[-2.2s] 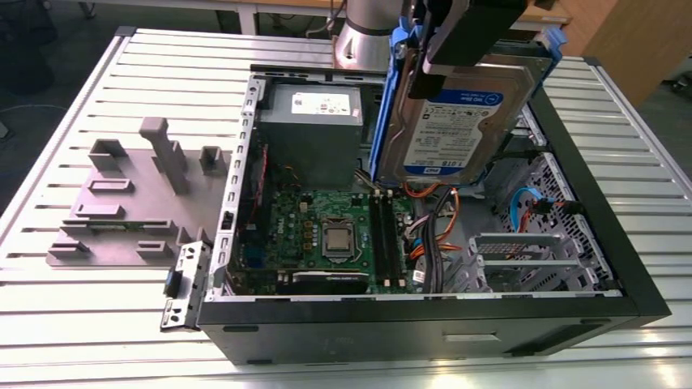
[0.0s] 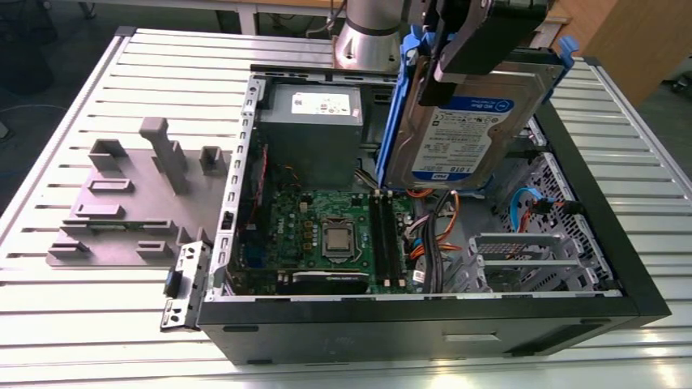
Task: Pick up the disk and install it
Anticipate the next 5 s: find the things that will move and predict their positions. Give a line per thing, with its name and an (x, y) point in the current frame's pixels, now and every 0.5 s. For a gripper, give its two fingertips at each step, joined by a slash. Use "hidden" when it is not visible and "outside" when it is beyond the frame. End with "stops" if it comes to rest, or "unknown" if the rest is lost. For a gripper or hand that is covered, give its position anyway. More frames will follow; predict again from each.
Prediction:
hard disk in blue caddy: (465, 116) (467, 118) (470, 124) (474, 128) (478, 129) (480, 130) (481, 133) (482, 134) (482, 135) (484, 139) (486, 145)
gripper: (423, 75)/(429, 99) (424, 78)/(430, 102) (425, 85)/(431, 109) (430, 88)/(436, 112) (436, 89)/(443, 113) (437, 89)/(444, 114) (438, 93)/(445, 118) (438, 95)/(445, 120) (438, 95)/(445, 121) (438, 95)/(445, 121) (440, 104)/(447, 130)

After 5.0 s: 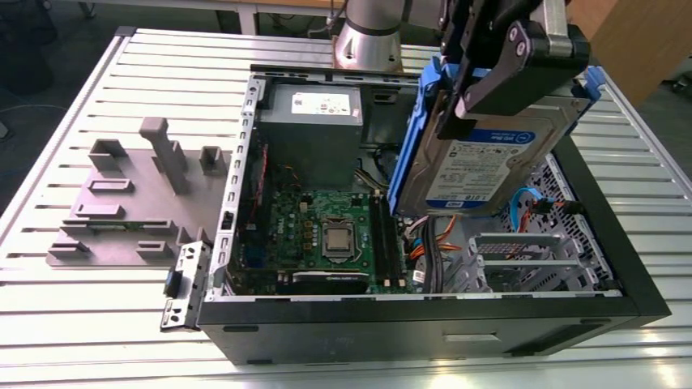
hard disk in blue caddy: (486, 145) (492, 149) (502, 153) (510, 155) (510, 155) (511, 156) (513, 161) (530, 166) (551, 169) (563, 173) (571, 176)
gripper: (440, 104)/(447, 130) (447, 111)/(455, 138) (465, 116)/(473, 142) (469, 117)/(478, 143) (469, 117)/(478, 143) (469, 117)/(478, 144) (471, 124)/(480, 151) (488, 128)/(499, 156) (515, 132)/(526, 159) (525, 137)/(537, 164) (533, 142)/(546, 169)

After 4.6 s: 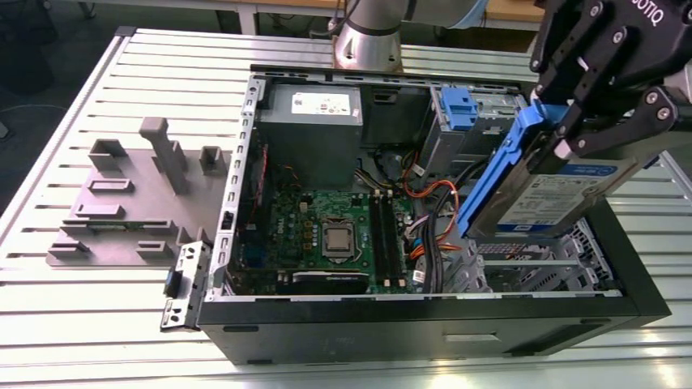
hard disk in blue caddy: (564, 174) (572, 177) (579, 181) (585, 186) (583, 190) (580, 194) (578, 197) (576, 201) (573, 205) stops
gripper: (526, 138)/(538, 165) (536, 143)/(549, 170) (544, 148)/(557, 174) (553, 154)/(566, 180) (554, 160)/(566, 186) (552, 164)/(565, 191) (550, 168)/(562, 195) (548, 172)/(560, 198) (546, 175)/(558, 202) stops

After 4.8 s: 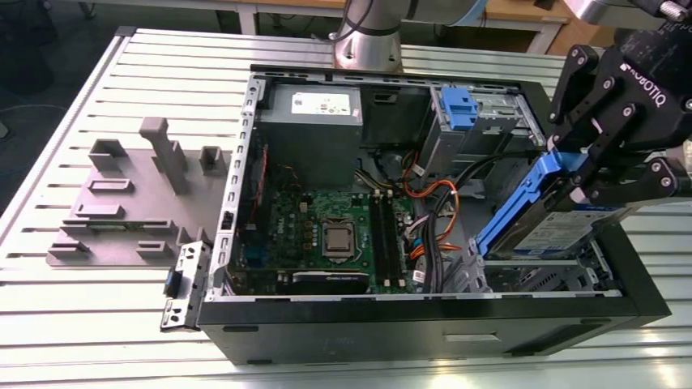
hard disk in blue caddy: (572, 207) (571, 209) (568, 212) (564, 216) (559, 222) (554, 229) (550, 234) (547, 237) (543, 240) (526, 256) (514, 268)
gripper: (544, 179)/(556, 205) (544, 179)/(555, 205) (541, 182)/(553, 208) (537, 188)/(548, 214) (532, 194)/(542, 220) (528, 200)/(538, 225) (524, 205)/(533, 230) (520, 210)/(529, 235) (517, 215)/(525, 240) (516, 216)/(525, 242) (513, 216)/(524, 247)

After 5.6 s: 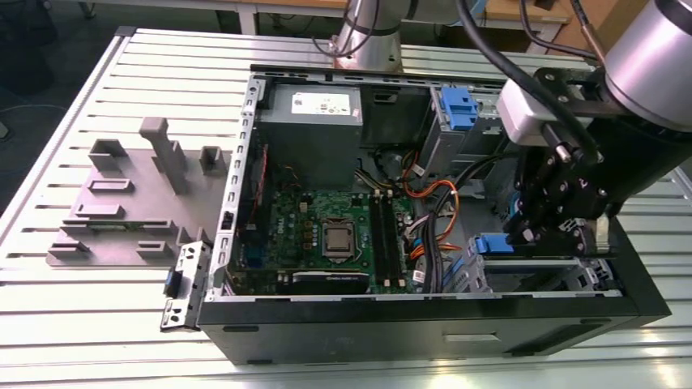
gripper: (512, 229)/(518, 245) (511, 241)/(512, 241) (511, 242)/(511, 243) (511, 242)/(511, 243) (511, 242)/(511, 243) (514, 242)/(514, 243) (527, 243)/(527, 243) (531, 243)/(531, 243) (531, 242)/(531, 243) stops

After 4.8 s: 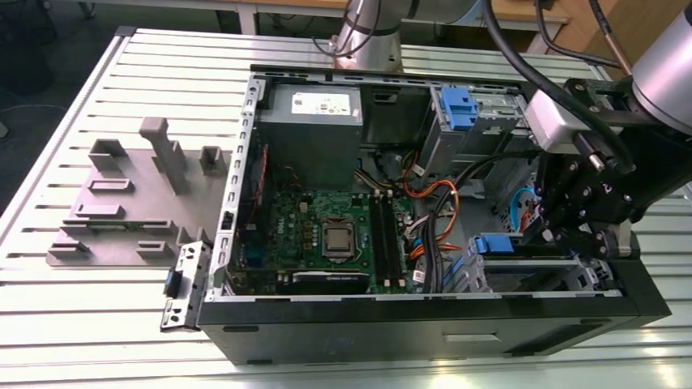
gripper: (533, 240)/(534, 241) (535, 239)/(535, 239) (535, 238)/(535, 239) (540, 238)/(540, 239) (549, 238)/(549, 239) (554, 236)/(554, 236) (557, 232)/(557, 232) (562, 233)/(562, 233) (568, 231)/(568, 232) (566, 225)/(566, 226) (567, 222)/(567, 222)

